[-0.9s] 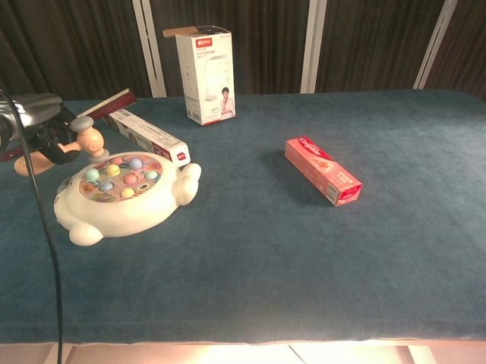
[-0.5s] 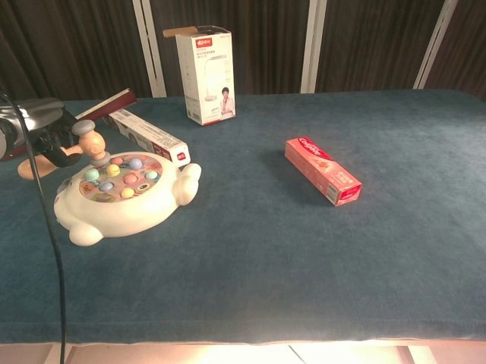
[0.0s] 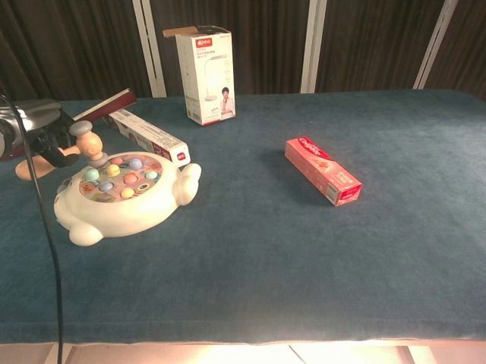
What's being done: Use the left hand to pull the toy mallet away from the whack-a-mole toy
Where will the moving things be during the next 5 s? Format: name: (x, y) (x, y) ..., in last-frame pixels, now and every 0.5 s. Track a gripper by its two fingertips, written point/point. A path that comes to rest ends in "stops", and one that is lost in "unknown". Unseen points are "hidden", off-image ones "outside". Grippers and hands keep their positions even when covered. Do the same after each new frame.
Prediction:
peach toy mallet with grey ends: (68, 153) (62, 161) (70, 153) (84, 151) (87, 158) (80, 155) (47, 142) (18, 180) (2, 207) (2, 217) (2, 217)
robot gripper: (76, 158)/(71, 146) (70, 168)/(66, 154) (77, 160)/(73, 146) (92, 157)/(86, 143) (96, 163)/(89, 150) (88, 161)/(82, 148) (62, 140)/(56, 125) outside outside outside outside

